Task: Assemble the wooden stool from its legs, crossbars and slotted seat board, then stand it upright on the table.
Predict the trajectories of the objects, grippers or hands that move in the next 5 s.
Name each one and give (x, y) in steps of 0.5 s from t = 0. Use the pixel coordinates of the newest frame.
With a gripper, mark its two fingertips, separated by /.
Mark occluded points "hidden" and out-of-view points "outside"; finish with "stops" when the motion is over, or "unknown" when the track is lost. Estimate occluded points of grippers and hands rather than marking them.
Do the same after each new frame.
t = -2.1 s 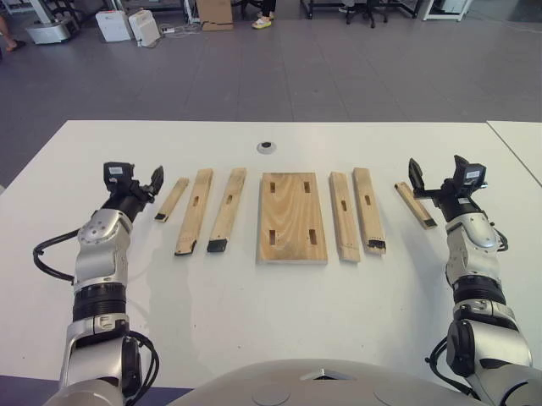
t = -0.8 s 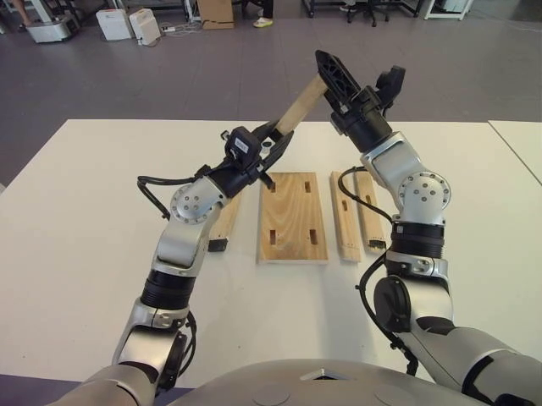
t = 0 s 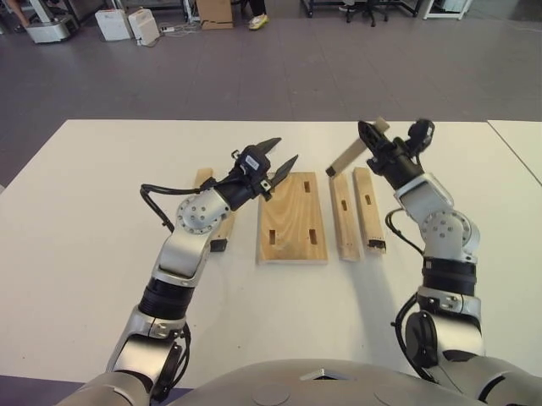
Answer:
slotted wooden seat board: (292, 217) (292, 217) (292, 217) (292, 217) (292, 217) (292, 217) (292, 217) (292, 217) (292, 217) (289, 217) (279, 215)
short wooden crossbar: (357, 147) (367, 185) (366, 191) (367, 190) (368, 190) (362, 176) (342, 149) (314, 147) (290, 158) (254, 190) (249, 186)
slotted wooden leg: (345, 217) (345, 217) (359, 220) (359, 220) (360, 219) (352, 201) (324, 170) (292, 168) (267, 179) (221, 205) (209, 194)
black-tipped wooden leg: (369, 211) (369, 211) (375, 211) (376, 212) (377, 212) (384, 212) stops
left gripper: (281, 138)/(298, 155) (241, 126)/(264, 136) (235, 130)/(257, 140) (237, 133)/(259, 142) (238, 136)/(260, 145) (247, 144)/(269, 149) (268, 147)/(286, 143) (267, 137)/(278, 130) (236, 151)/(246, 143) (198, 178)/(205, 172) (184, 161)/(194, 154)
right gripper: (359, 121)/(367, 127) (371, 162)/(379, 167) (359, 171)/(369, 169) (356, 192)/(372, 186) (353, 213)/(375, 204) (349, 210)/(370, 198) (328, 186)/(345, 172) (305, 187)/(320, 168) (304, 204)/(318, 183) (322, 250)/(330, 229) (310, 249)/(320, 227)

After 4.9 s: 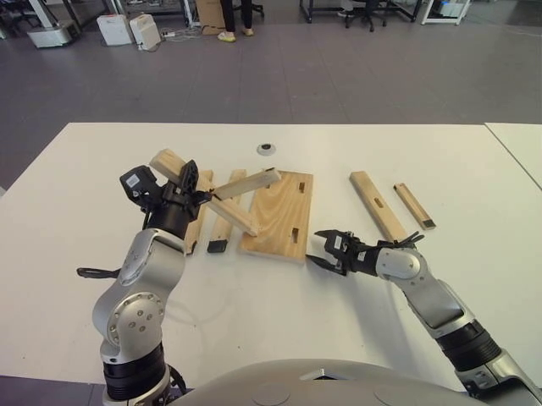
slotted wooden seat board: (279, 216) (282, 215) (286, 214) (288, 213) (288, 213) (288, 213) (288, 213) (288, 213) (292, 212) (307, 208) (309, 209)
short wooden crossbar: (246, 184) (264, 192) (283, 200) (294, 205) (294, 205) (294, 205) (294, 205) (294, 205) (301, 203) (328, 196) (331, 195)
slotted wooden leg: (206, 194) (222, 194) (239, 195) (249, 195) (249, 195) (249, 195) (249, 195) (249, 195) (256, 195) (285, 194) (289, 195)
black-tipped wooden leg: (227, 210) (227, 210) (227, 210) (228, 189) (232, 137) (267, 68) (312, 59) (373, 155) (372, 199) (391, 188) (372, 181)
left gripper: (186, 167)/(194, 161) (174, 133)/(195, 125) (162, 98)/(196, 90) (167, 94)/(205, 88) (199, 137)/(225, 136) (238, 101)/(262, 111) (252, 69)/(279, 89) (223, 74)/(255, 107) (212, 81)/(250, 114) (217, 81)/(255, 114) (248, 78)/(287, 111)
right gripper: (306, 255)/(314, 233) (329, 221)/(343, 202) (353, 186)/(371, 170) (364, 154)/(385, 141) (358, 125)/(379, 114) (338, 45)/(356, 41) (345, 19)/(353, 20) (395, 107)/(405, 114) (398, 159)/(406, 166) (413, 148)/(423, 154) (373, 139)/(390, 141)

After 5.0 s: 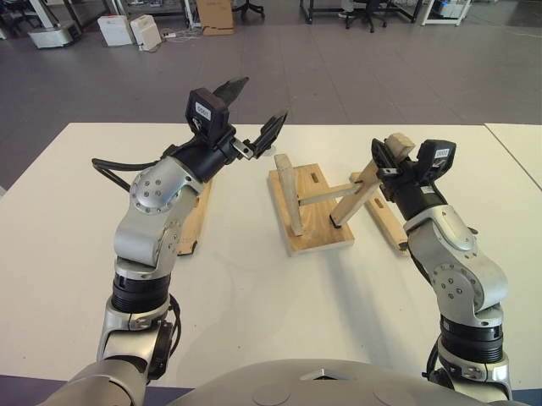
slotted wooden seat board: (309, 209) (309, 209) (308, 208) (307, 208) (308, 205) (299, 221) (294, 226) (294, 221) (295, 219) (300, 220) (301, 221)
short wooden crossbar: (331, 195) (331, 195) (331, 197) (329, 198) (323, 198) (295, 217) (267, 203) (260, 172) (281, 153) (297, 150) (301, 151)
slotted wooden leg: (289, 195) (289, 195) (290, 197) (290, 198) (282, 193) (252, 198) (246, 175) (255, 148) (252, 146) (264, 144) (267, 144)
black-tipped wooden leg: (372, 181) (372, 182) (371, 182) (370, 185) (367, 188) (338, 221) (281, 219) (258, 185) (308, 146) (332, 143) (335, 144)
left gripper: (248, 78)/(287, 111) (263, 88)/(302, 119) (250, 72)/(292, 102) (275, 88)/(314, 120) (179, 117)/(215, 138) (210, 200)/(227, 230) (232, 215)/(245, 243) (231, 189)/(248, 207) (242, 182)/(257, 200) (245, 175)/(267, 190) (199, 129)/(233, 140)
right gripper: (373, 139)/(390, 141) (344, 166)/(370, 162) (377, 118)/(407, 111) (373, 101)/(400, 93) (340, 144)/(360, 133) (329, 173)/(346, 160) (339, 206)/(346, 186) (342, 221)/(344, 197) (321, 198)/(328, 179) (382, 196)/(402, 187) (411, 202)/(427, 199)

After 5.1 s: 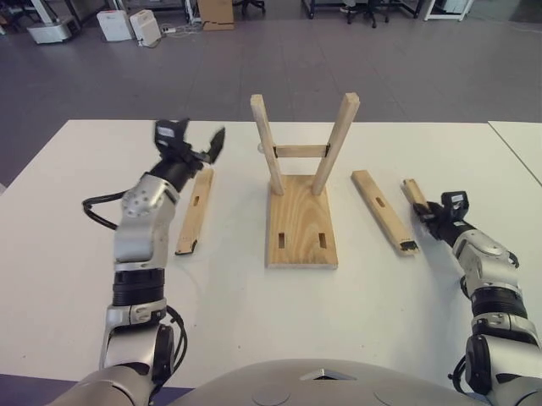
short wooden crossbar: (421, 203) (323, 65) (267, 16) (177, 84) (169, 179) (169, 176) (172, 177) (179, 182) (183, 184) (185, 187) (172, 151)
black-tipped wooden leg: (195, 211) (195, 211) (195, 211) (195, 211) (195, 211) (195, 210) (196, 210) (195, 211) (195, 214) (194, 217) (188, 179)
left gripper: (187, 118)/(224, 128) (229, 34)/(260, 36) (238, 7)/(253, 6) (161, 62)/(173, 57) (156, 168)/(163, 161) (155, 166)/(162, 158) (159, 166)/(166, 159) (170, 169)/(178, 164) (177, 181)/(191, 179) (178, 209)/(203, 211) (170, 194)/(195, 196)
right gripper: (414, 204)/(429, 201) (310, 70)/(335, 58) (284, 24)/(312, 11) (331, 96)/(360, 71) (383, 140)/(408, 129) (379, 144)/(405, 133) (376, 146)/(401, 135) (375, 147)/(400, 135) (377, 146)/(403, 134) (378, 142)/(403, 129) (373, 131)/(397, 121)

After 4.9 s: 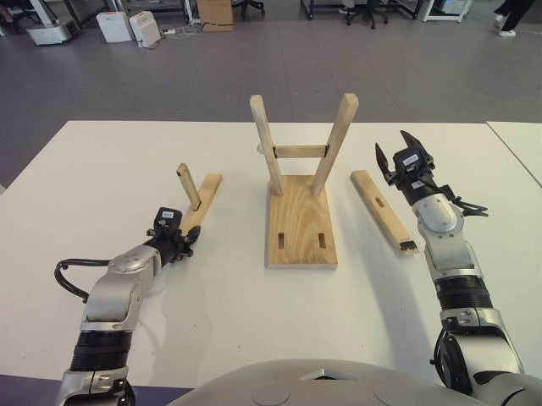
slotted wooden seat board: (301, 221) (301, 221) (301, 221) (301, 221) (304, 222) (315, 220) (317, 217) stops
short wooden crossbar: (189, 187) (180, 75) (280, 13) (339, 166) (361, 193) (348, 201) (335, 203) (330, 202) stops
black-tipped wooden leg: (193, 217) (211, 104) (301, 52) (362, 183) (390, 207) (389, 198) (382, 192) (378, 191) stops
black-tipped wooden leg: (384, 212) (384, 212) (384, 212) (384, 212) (384, 212) (384, 212) (384, 212) (389, 200) (432, 112) (343, 9) (321, 3)
left gripper: (176, 222)/(200, 226) (188, 132)/(216, 136) (266, 76)/(295, 92) (281, 154)/(305, 178) (238, 160)/(274, 182) (228, 156)/(266, 176) (222, 148)/(260, 168) (220, 131)/(261, 149) (229, 50)/(279, 58) (229, 3)/(280, 3) (252, 0)/(272, 0)
right gripper: (376, 143)/(401, 130) (361, 87)/(381, 82) (339, 5)/(349, 5) (385, 133)/(393, 140) (413, 163)/(422, 169) (394, 156)/(406, 157) (398, 128)/(426, 126) (380, 213)/(407, 206) (423, 139)/(450, 133) (342, 44)/(378, 8) (327, 44)/(361, 0)

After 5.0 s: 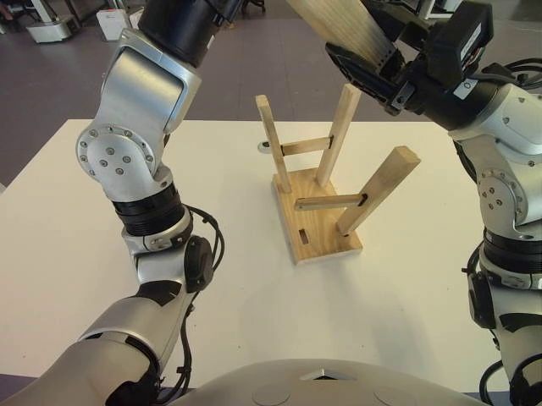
slotted wooden seat board: (315, 216) (315, 216) (310, 215) (296, 212) (294, 212) (295, 212) (293, 212) (294, 211) (297, 211) stops
short wooden crossbar: (330, 202) (330, 202) (323, 201) (297, 196) (293, 196) (294, 196) (291, 195) (292, 195) (296, 195) stops
slotted wooden leg: (274, 145) (274, 145) (271, 145) (268, 138) (269, 137) (271, 137) (270, 137) (271, 135) (273, 134) stops
black-tipped wooden leg: (378, 191) (378, 191) (371, 192) (343, 194) (340, 195) (340, 196) (337, 197) (339, 197) (345, 196) (347, 193) (348, 192)
black-tipped wooden leg: (320, 3) (239, 129) (220, 199) (215, 188) (231, 190) (246, 186) (246, 187) (246, 186) (252, 186) (254, 183) (258, 182)
left gripper: (254, 0)/(271, 0) (204, 103)/(217, 98) (192, 173)/(200, 165) (187, 162)/(196, 154) (209, 160)/(223, 154) (229, 155)/(248, 150) (230, 159)/(253, 156) (229, 161)/(260, 161) (218, 129)/(263, 131) (217, 108)/(256, 90) (280, 101)/(319, 84)
right gripper: (326, 45)/(360, 0) (364, 160)/(386, 132) (350, 234)/(366, 215) (329, 238)/(344, 218) (326, 238)/(341, 218) (326, 238)/(341, 217) (324, 236)/(339, 216) (315, 196)/(337, 173) (280, 75)/(323, 39) (285, 171)/(301, 141) (279, 167)/(295, 140)

